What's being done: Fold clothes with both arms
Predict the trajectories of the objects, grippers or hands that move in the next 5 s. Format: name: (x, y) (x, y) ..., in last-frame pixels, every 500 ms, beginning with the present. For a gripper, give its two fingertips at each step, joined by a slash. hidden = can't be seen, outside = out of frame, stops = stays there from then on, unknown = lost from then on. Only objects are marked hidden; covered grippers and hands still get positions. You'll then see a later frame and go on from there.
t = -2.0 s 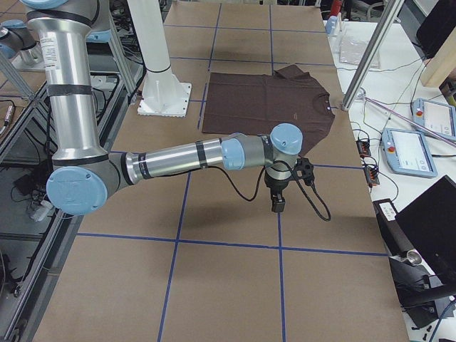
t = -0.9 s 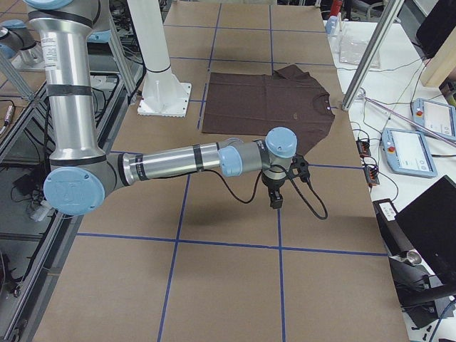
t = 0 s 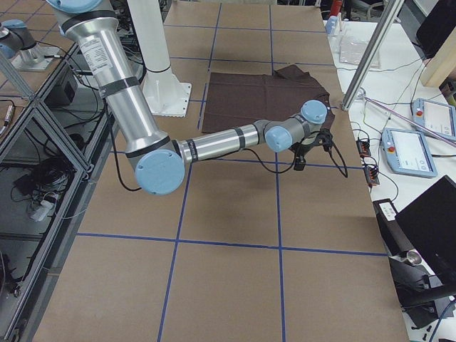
robot's left gripper: outside outside outside outside outside outside outside outside (266, 10)/(264, 12) (277, 35)/(277, 38) (280, 56)/(282, 62)
robot's right gripper: (292, 152)/(295, 170) (304, 145)/(302, 159) (305, 148)/(302, 160) (303, 151)/(301, 160) (301, 154)/(300, 155) (300, 137)/(300, 138) (297, 116)/(296, 117) (298, 104)/(295, 114) (294, 102)/(290, 116) (289, 110)/(284, 127) (280, 115)/(274, 133)

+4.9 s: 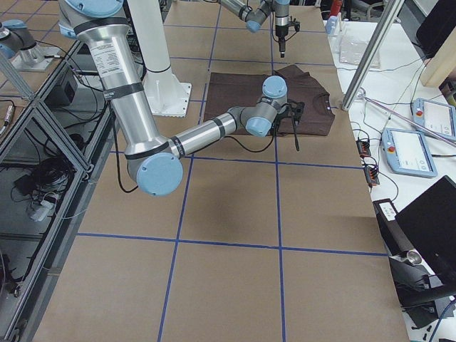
robot's left gripper: (280, 52)/(281, 57) (284, 62)/(285, 68) (289, 63)/(290, 69) (290, 65)/(291, 69) (292, 67)/(292, 67) (298, 67)/(298, 67) (299, 76)/(299, 76) (295, 82)/(295, 82) (286, 82)/(288, 85) (269, 65)/(271, 67) (261, 55)/(262, 56)
robot's right gripper: (282, 114)/(277, 132) (276, 117)/(270, 135) (275, 119)/(269, 137) (275, 118)/(269, 136) (275, 118)/(269, 136) (274, 119)/(268, 136) (273, 118)/(267, 136) (273, 118)/(267, 136) (272, 117)/(266, 134) (249, 104)/(242, 120) (222, 105)/(212, 118)

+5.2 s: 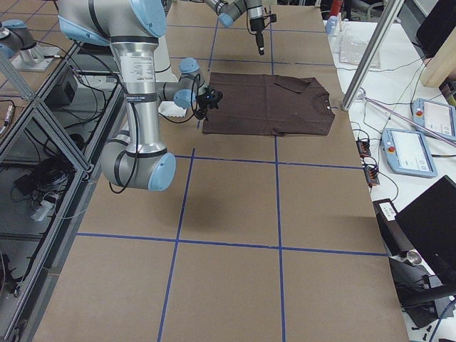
robot's left gripper: (260, 55)/(262, 56) (260, 54)/(262, 56) (260, 54)/(262, 56) (260, 54)/(262, 56) (260, 54)/(262, 56) (249, 57)/(252, 59) (230, 64)/(233, 68) (218, 68)/(221, 72) (213, 69)/(216, 74) (211, 70)/(213, 75) (210, 71)/(212, 75)
robot's right gripper: (217, 109)/(207, 120) (209, 119)/(201, 129) (209, 125)/(200, 133) (207, 129)/(202, 134) (203, 130)/(203, 131) (202, 125)/(202, 125) stops

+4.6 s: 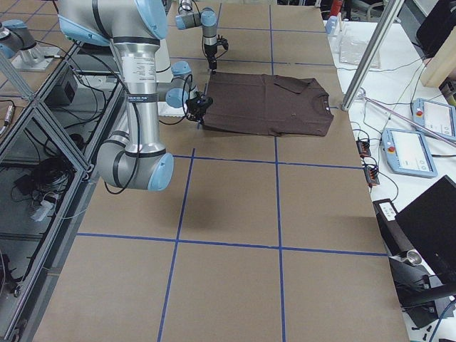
dark brown T-shirt: (266, 104) (266, 104) (266, 104) (265, 103) (259, 104) (253, 105) (254, 105) (262, 105) (270, 104) (273, 104) (274, 105)
robot's left gripper: (211, 70)/(213, 75) (210, 71)/(212, 75) (209, 73)/(210, 74) (208, 70)/(208, 70) (193, 57)/(193, 57) (200, 52)/(200, 52) (243, 58)/(243, 58) (273, 64)/(273, 64) (287, 65)/(287, 65) (291, 66)/(291, 66) (291, 67)/(291, 68)
robot's right gripper: (202, 124)/(202, 124) (202, 124)/(202, 124) (202, 124)/(202, 124) (201, 123)/(201, 123) (182, 112)/(182, 113) (200, 106)/(200, 106) (233, 106)/(233, 106) (260, 120)/(260, 120) (280, 126)/(280, 127) (292, 131)/(292, 131) (298, 130)/(297, 131)

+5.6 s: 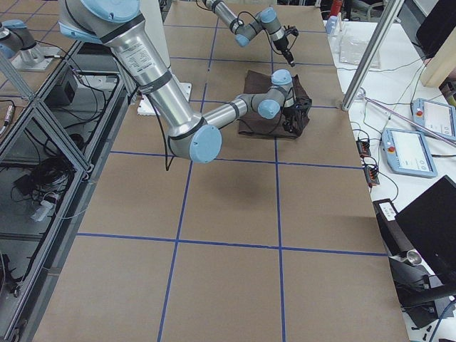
dark brown T-shirt: (274, 105) (274, 105) (274, 105) (274, 105) (274, 105) (272, 105) (256, 110) (239, 115) (227, 118) stops
robot's left gripper: (290, 64)/(292, 67) (287, 60)/(289, 62) (283, 60)/(285, 62) (283, 60)/(285, 61) (283, 59)/(285, 61) (283, 59)/(285, 61) (282, 60)/(284, 62) (280, 63)/(282, 65) (265, 67)/(267, 68) (236, 78)/(239, 81) (228, 81)/(231, 84)
robot's right gripper: (295, 122)/(290, 133) (279, 120)/(270, 133) (258, 122)/(248, 134) (253, 124)/(243, 136) (250, 126)/(242, 136) (245, 128)/(244, 129) (227, 117)/(227, 117) (185, 113)/(185, 113) (199, 107)/(191, 118) (227, 108)/(216, 123) (231, 111)/(220, 125)

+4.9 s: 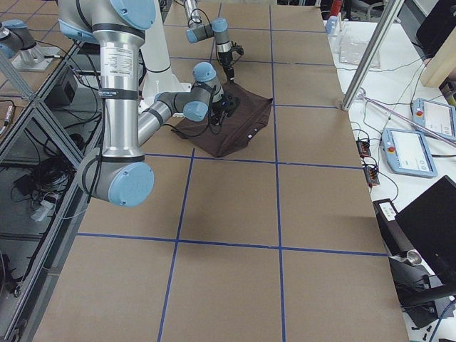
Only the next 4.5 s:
dark brown T-shirt: (227, 118) (227, 118) (227, 118) (236, 110) (246, 105) (256, 101) (266, 98) stops
robot's left gripper: (229, 81)/(232, 84) (228, 81)/(230, 84) (228, 82)/(230, 83) (234, 74)/(234, 74) (269, 68)/(269, 69) (303, 64)/(304, 65) (288, 49)/(292, 51) (276, 42)/(281, 44) stops
robot's right gripper: (231, 110)/(220, 125) (231, 110)/(221, 125) (232, 110)/(221, 124) (232, 110)/(221, 125) (232, 110)/(221, 124) (232, 109)/(221, 123) (236, 102)/(226, 116) (240, 93)/(232, 105) (238, 100)/(233, 112) (234, 112)/(230, 123)

